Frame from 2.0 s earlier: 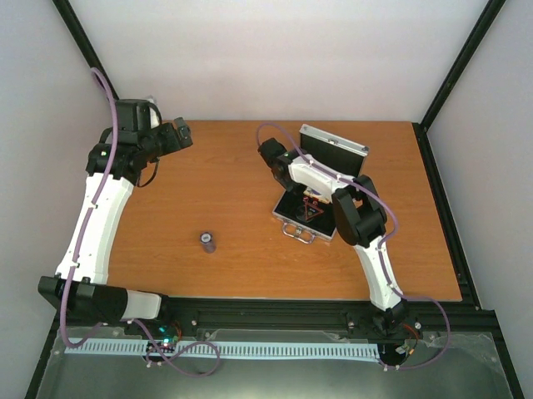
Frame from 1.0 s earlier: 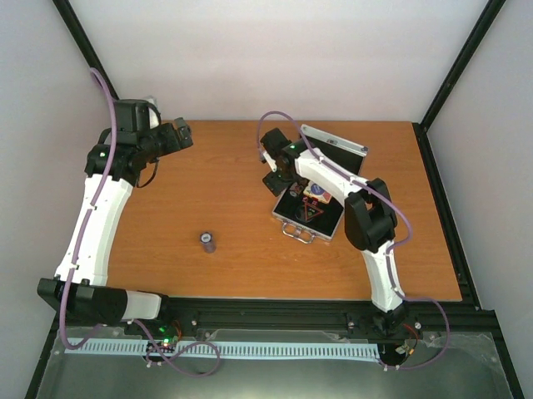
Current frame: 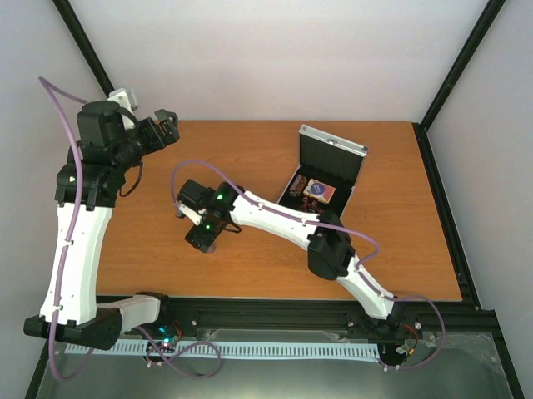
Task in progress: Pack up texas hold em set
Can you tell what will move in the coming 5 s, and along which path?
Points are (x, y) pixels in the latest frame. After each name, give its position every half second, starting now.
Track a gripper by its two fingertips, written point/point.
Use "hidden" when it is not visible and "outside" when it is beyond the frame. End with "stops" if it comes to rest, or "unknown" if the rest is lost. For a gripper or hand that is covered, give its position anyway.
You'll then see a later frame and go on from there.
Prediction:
robot's left gripper: (142, 129)/(175, 115) (145, 133)/(178, 119) (147, 136)/(180, 123) (147, 137)/(180, 124) (150, 142)/(182, 129) (154, 142)/(186, 129) stops
robot's right gripper: (195, 248)/(211, 227) (199, 247)/(213, 230) (204, 247)/(213, 236) (222, 243)/(229, 233) (290, 203)/(300, 194) (328, 195)/(337, 188) (329, 193)/(338, 186) (331, 198)/(340, 191) (332, 198)/(341, 191) (330, 206)/(345, 196) (331, 210)/(349, 201)

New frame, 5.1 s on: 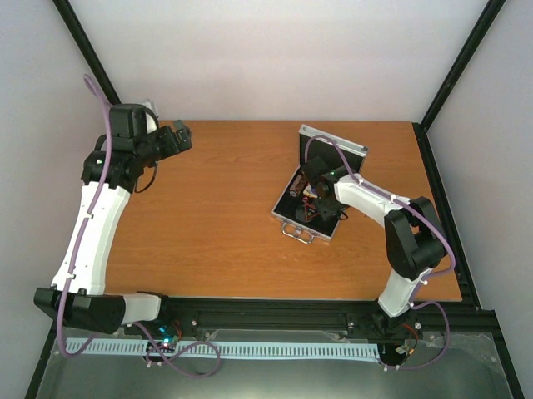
aluminium poker case: (320, 184) (320, 184) (320, 184) (320, 184) (320, 184) (317, 190) (313, 201) stops
robot's left gripper: (158, 143)/(190, 131) (159, 145)/(191, 134) (163, 152)/(195, 143) (169, 158)/(200, 149) (175, 164)/(205, 155) (176, 171)/(206, 162) (177, 173)/(207, 164) (221, 169)/(248, 163) (251, 171)/(278, 170) (264, 175)/(290, 178) (274, 185)/(299, 190)
robot's right gripper: (329, 212)/(347, 202) (302, 222)/(329, 207) (290, 173)/(323, 161) (320, 131)/(354, 131) (328, 132)/(359, 136) (328, 149)/(355, 153) (333, 184)/(360, 188) (315, 210)/(338, 213) (294, 237)/(315, 239) (285, 238)/(306, 242) (281, 237)/(301, 241)

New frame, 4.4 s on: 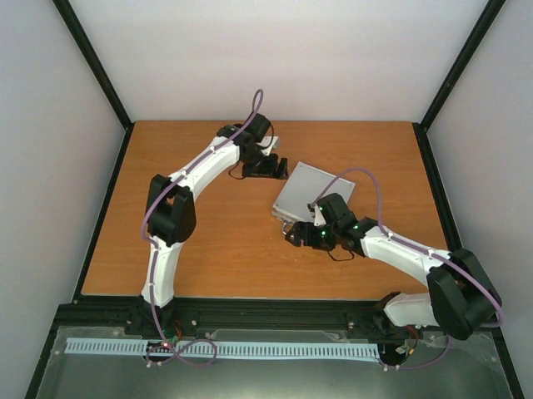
robot's left gripper: (262, 176)/(288, 178) (273, 183)/(299, 187) (270, 195)/(295, 200) (267, 200)/(292, 206) (265, 202)/(290, 208) (264, 203)/(290, 209) (266, 199)/(291, 206) (265, 203)/(290, 210) stops
robot's right gripper: (286, 237)/(306, 241) (282, 237)/(302, 241) (279, 242)/(300, 247) (276, 235)/(295, 244) (275, 231)/(295, 241) (279, 221)/(302, 229) (283, 234)/(304, 244) (278, 232)/(295, 246) (279, 225)/(294, 240) (286, 223)/(302, 238) (281, 218)/(297, 232)

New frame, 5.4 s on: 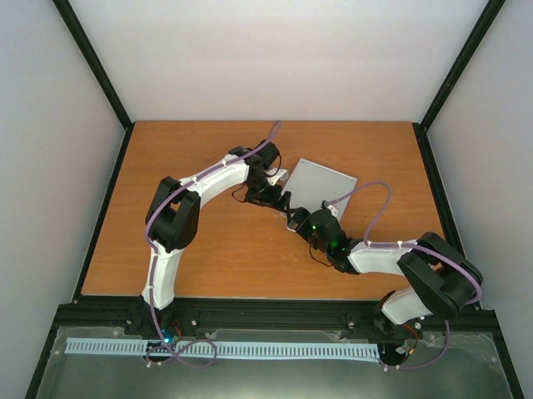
robot's left gripper: (264, 205)/(289, 212) (273, 185)/(298, 192) (278, 190)/(300, 196) (282, 193)/(299, 197) (282, 193)/(298, 197) (282, 193)/(298, 197) (283, 193)/(299, 196) (283, 192)/(299, 196) (283, 192)/(299, 196) (280, 192)/(296, 195) (278, 192)/(294, 196)
robot's right gripper: (288, 211)/(304, 225) (292, 209)/(308, 224) (294, 215)/(311, 228) (283, 222)/(301, 233) (278, 224)/(296, 236) (279, 221)/(297, 236) (285, 217)/(300, 235) (291, 211)/(309, 227) (296, 196)/(313, 212) (297, 194)/(316, 209) (308, 218)/(309, 218)

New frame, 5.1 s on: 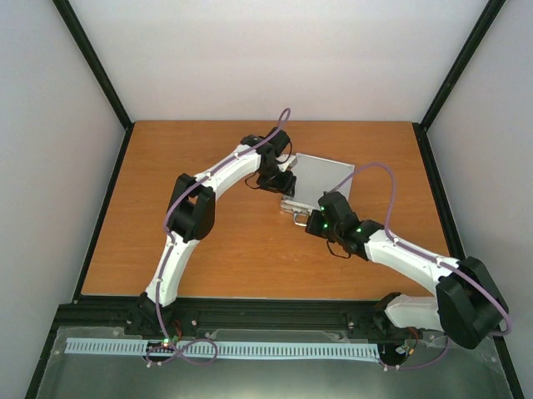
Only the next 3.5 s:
robot's left gripper: (278, 192)/(294, 196) (278, 192)/(294, 196) (278, 193)/(294, 196) (278, 193)/(293, 196) (277, 193)/(293, 196) (276, 191)/(292, 194) (273, 190)/(292, 194) (267, 174)/(292, 181)
robot's right gripper: (309, 220)/(309, 220) (307, 220)/(307, 220) (306, 218)/(306, 218) (308, 220)/(308, 220) (308, 219)/(308, 219) (306, 218)/(306, 218) (309, 215)/(321, 219) (316, 201)/(348, 208)

